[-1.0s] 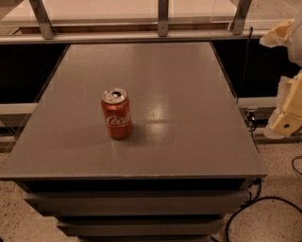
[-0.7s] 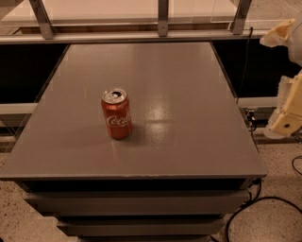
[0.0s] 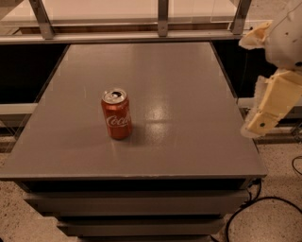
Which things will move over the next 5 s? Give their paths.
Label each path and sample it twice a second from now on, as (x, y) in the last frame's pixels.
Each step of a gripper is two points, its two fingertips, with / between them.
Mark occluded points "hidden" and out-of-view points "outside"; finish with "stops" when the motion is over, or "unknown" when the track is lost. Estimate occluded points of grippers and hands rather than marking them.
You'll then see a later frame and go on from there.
robot gripper: (248, 134)/(240, 43) (214, 141)/(207, 50) (175, 149)/(168, 59) (153, 134)/(149, 53) (144, 132)/(140, 55) (139, 137)/(135, 61) (134, 144)/(131, 67) (119, 141)/(119, 65) (108, 139)/(109, 66) (108, 142)/(109, 73) (109, 141)/(109, 76)

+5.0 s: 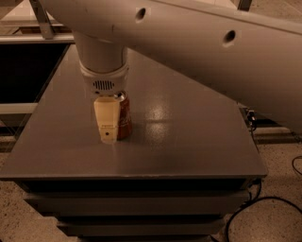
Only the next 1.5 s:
red Coca-Cola can: (117, 114) (117, 113) (116, 109) (115, 105)
robot gripper: (109, 141)/(109, 76) (110, 126)/(112, 88) (111, 114)/(113, 90) (111, 109)/(113, 86)

